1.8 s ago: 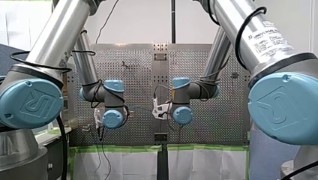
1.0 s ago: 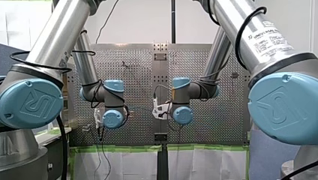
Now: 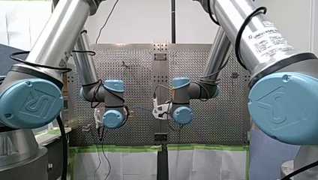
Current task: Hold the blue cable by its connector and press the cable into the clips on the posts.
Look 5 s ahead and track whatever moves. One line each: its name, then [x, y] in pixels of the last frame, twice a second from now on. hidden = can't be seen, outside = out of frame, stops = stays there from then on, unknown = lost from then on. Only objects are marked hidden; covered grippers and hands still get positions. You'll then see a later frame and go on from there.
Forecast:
robot's left gripper: [125, 110] [125, 110] [125, 110] [125, 110] [125, 110] [125, 110] [125, 110] [125, 110] [125, 116] [125, 117] [125, 107]
robot's right gripper: [169, 107] [169, 107] [169, 107] [169, 107] [169, 107] [169, 107] [169, 107] [170, 107] [175, 120] [177, 132] [169, 114]

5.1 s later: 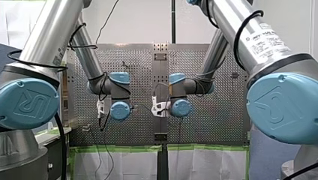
blue cable: [110, 138] [110, 132] [109, 128] [107, 125] [106, 121] [105, 119] [105, 117] stops
robot's left gripper: [126, 103] [128, 84] [123, 74] [120, 75] [118, 68] [116, 67] [118, 65] stops
robot's right gripper: [167, 110] [161, 87] [158, 82] [151, 73] [150, 69] [150, 64] stops

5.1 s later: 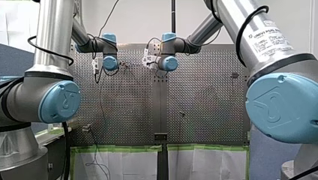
blue cable: [105, 116] [105, 116] [106, 116] [106, 116] [106, 116] [105, 116] [109, 115] stops
robot's left gripper: [116, 63] [115, 66] [115, 67] [116, 66] [112, 68] [112, 70] [118, 63] [123, 61] [121, 62] [121, 61] [125, 61]
robot's right gripper: [153, 64] [154, 65] [157, 66] stops

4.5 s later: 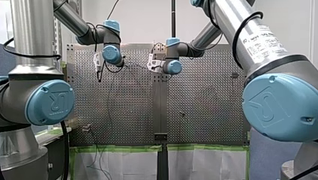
robot's left gripper: [121, 61] [125, 61] [131, 61] [132, 58] [133, 62] [131, 60] [130, 61] [132, 60] [132, 60] [134, 63] [141, 71]
robot's right gripper: [157, 68] [157, 68] [158, 68] [159, 68] [159, 68] [159, 68] [159, 68] [158, 68] [158, 69] [163, 74] [171, 83]

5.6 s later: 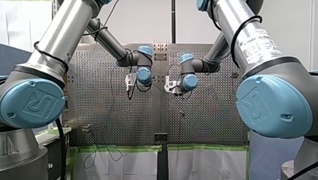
blue cable: [112, 110] [112, 109] [113, 108] [115, 107] [116, 106] [117, 106] [119, 106] [120, 106] [122, 106] [123, 106] [125, 106]
robot's left gripper: [149, 82] [153, 94] [157, 97] [162, 106] [165, 112] [167, 115] [170, 112] [173, 115] [174, 114] [176, 119] [176, 117]
robot's right gripper: [177, 92] [181, 99] [186, 104] [192, 110] [195, 118] [196, 119] [196, 121] [199, 119] [202, 117] [207, 116] [207, 114]

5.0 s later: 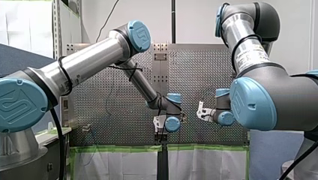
robot's left gripper: [176, 117] [179, 116] [179, 114] [177, 115] [178, 110] [174, 112] [173, 112] [171, 114] [172, 117] [179, 111] [189, 112]

